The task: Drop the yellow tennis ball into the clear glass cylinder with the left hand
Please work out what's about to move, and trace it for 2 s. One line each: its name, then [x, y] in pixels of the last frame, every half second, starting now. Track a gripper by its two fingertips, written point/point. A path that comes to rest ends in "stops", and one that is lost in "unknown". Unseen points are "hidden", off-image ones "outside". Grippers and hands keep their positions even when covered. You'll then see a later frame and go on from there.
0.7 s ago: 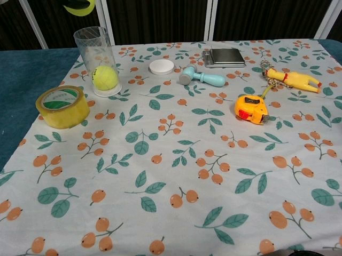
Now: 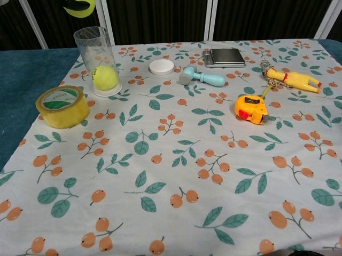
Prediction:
yellow tennis ball: [79, 3] [89, 31] [98, 55] stops
left gripper: [90, 5]/[85, 0] [92, 17]/[88, 4] [94, 23]/[90, 7] [94, 12]/[90, 0] outside

